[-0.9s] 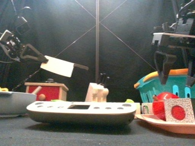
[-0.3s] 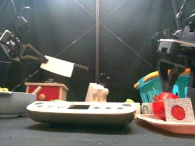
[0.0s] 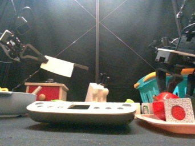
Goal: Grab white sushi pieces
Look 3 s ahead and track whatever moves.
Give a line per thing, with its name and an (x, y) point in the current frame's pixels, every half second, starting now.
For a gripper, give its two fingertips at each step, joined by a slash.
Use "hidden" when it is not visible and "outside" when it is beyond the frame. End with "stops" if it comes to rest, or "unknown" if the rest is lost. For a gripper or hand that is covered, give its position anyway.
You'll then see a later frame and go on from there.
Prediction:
robot's right gripper: (164, 95)/(185, 97) (160, 102)/(181, 102) (159, 102)/(181, 102) (161, 103)/(182, 103) (161, 103)/(183, 103) (163, 103)/(181, 104) (161, 97)/(179, 98)

